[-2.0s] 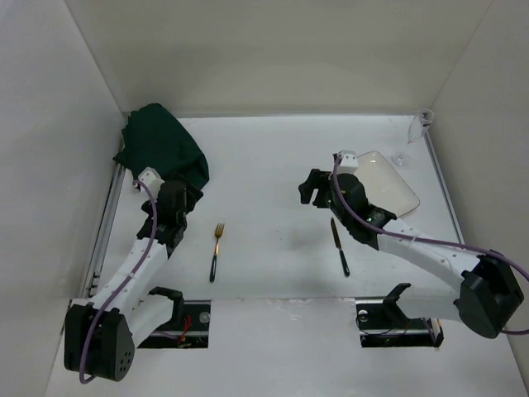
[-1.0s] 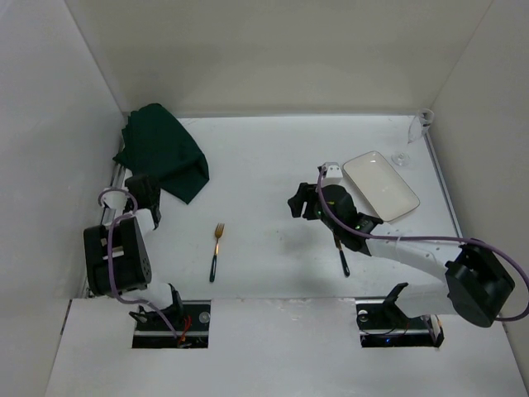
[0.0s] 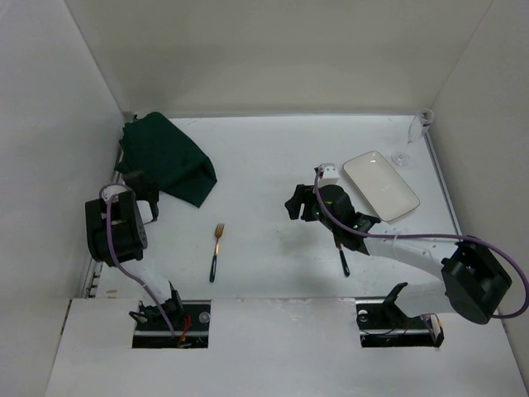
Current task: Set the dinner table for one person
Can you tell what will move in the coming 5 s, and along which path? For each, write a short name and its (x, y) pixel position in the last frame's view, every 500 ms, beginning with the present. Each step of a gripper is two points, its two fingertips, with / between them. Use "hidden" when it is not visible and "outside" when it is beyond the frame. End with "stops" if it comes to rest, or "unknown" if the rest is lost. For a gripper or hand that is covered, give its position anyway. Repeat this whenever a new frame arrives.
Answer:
dark green cloth placemat: (166, 159) (170, 168) (172, 175) (168, 184) (175, 182) (207, 175) (226, 175) (226, 175) (231, 175) (245, 173) (265, 175)
robot's left gripper: (153, 188)/(153, 185) (151, 168)/(152, 164) (152, 178)/(154, 174) (141, 203)/(143, 191) (158, 174)/(159, 171) (276, 159)/(286, 155) (213, 183)/(225, 174) (177, 228)/(184, 214) (176, 228)/(182, 215) (187, 209)/(188, 206) (210, 201)/(212, 199)
robot's right gripper: (286, 203)/(304, 201) (284, 204)/(303, 202) (284, 203)/(303, 201) (283, 205)/(302, 203) (284, 206)/(300, 204) (308, 189)/(325, 192) (299, 194)/(317, 200) (302, 185)/(313, 193) (299, 184)/(306, 189) (309, 193)/(309, 193) (334, 204)/(334, 204)

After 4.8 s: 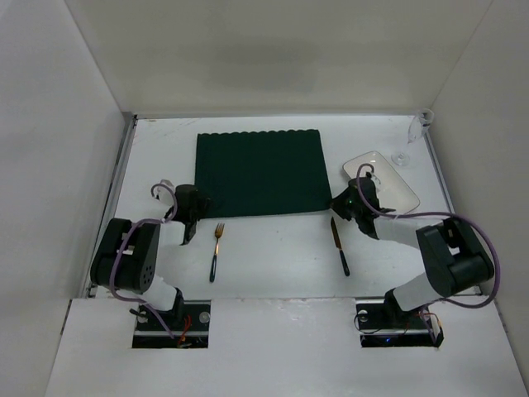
dark green cloth placemat: (262, 173) (270, 178) stops
white rectangular plate: (381, 185) (381, 185) (381, 185) (381, 185) (381, 185) (379, 183) (380, 186) (353, 182) (301, 174) (272, 172) (268, 174)
robot's left gripper: (205, 201)/(207, 198) (211, 207)/(213, 205) (209, 217)/(211, 214) (208, 203)/(218, 193) (212, 201)/(225, 192) (213, 201)/(226, 192) (212, 202)/(225, 193) (209, 202)/(221, 193) (203, 202)/(215, 192) stops
robot's right gripper: (329, 202)/(329, 202) (338, 211)/(338, 211) (337, 208)/(342, 213) (370, 187)/(379, 198) (400, 210)/(406, 220) (397, 204)/(402, 213) (402, 208)/(402, 208) (392, 200)/(392, 201) (322, 174)/(323, 174) (303, 169)/(303, 169) (299, 176)/(299, 176)

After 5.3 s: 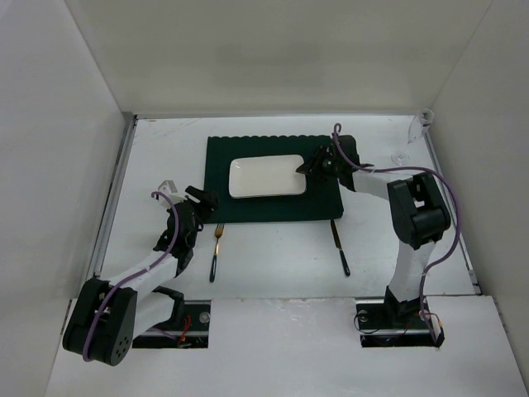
clear stemmed glass: (414, 136) (414, 136) (414, 136) (414, 136) (414, 136) (414, 136) (414, 136) (405, 132) (374, 125) (335, 129) (325, 132)
robot's right gripper: (297, 170)/(303, 174) (305, 162)/(316, 167) (401, 100)/(405, 103) (433, 116)/(443, 124) (432, 119)/(440, 126) (432, 118)/(437, 123) (434, 118)/(438, 121) (435, 119)/(436, 120) (403, 101)/(404, 101) (347, 106)/(348, 106) (339, 112)/(339, 112)

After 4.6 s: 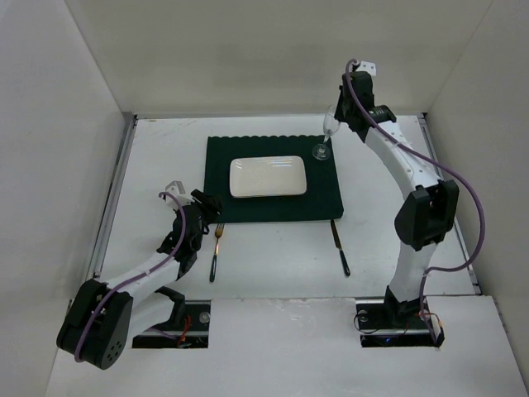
gold knife with dark handle: (340, 246) (340, 246) (340, 246) (340, 246) (340, 246) (340, 246) (338, 247) (333, 242) (325, 220) (318, 194) (316, 186)
robot's right gripper: (344, 111)/(344, 111) (338, 111)/(338, 111) (332, 109)/(340, 110) (350, 115)/(360, 117) (336, 241)/(348, 242) (336, 256)/(345, 256) (338, 255)/(341, 255) (338, 253)/(338, 253) (330, 236)/(331, 236) (318, 193)/(318, 193) (316, 193)/(317, 193)

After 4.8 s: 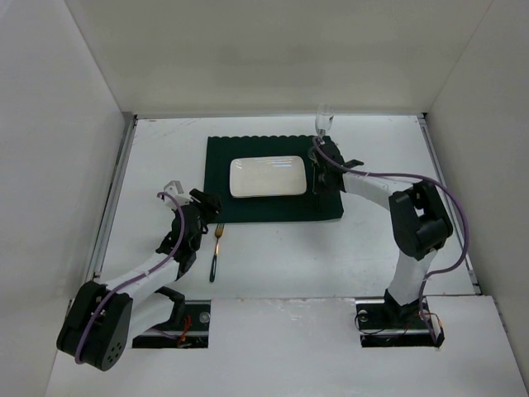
gold fork with dark handle: (216, 252) (216, 252) (216, 252) (216, 252) (215, 252) (214, 249) (212, 234) hidden (219, 184) hidden (219, 184)
robot's left gripper: (207, 201)/(216, 194) (206, 201)/(216, 195) (208, 209)/(214, 206) (205, 257)/(220, 254) (209, 263)/(219, 261) (211, 264)/(215, 264) (213, 225)/(217, 224) (222, 187)/(226, 186) (216, 191)/(220, 191) (209, 190)/(224, 189) (178, 210)/(206, 196)
robot's right gripper: (318, 192)/(319, 192) (314, 193)/(318, 193) (319, 185)/(321, 186) (312, 194)/(318, 195) (312, 192)/(318, 193) (310, 193)/(316, 194) (309, 192)/(315, 193) (309, 193)/(314, 194) (308, 193)/(314, 194) (306, 192)/(318, 194) (325, 189)/(328, 190)

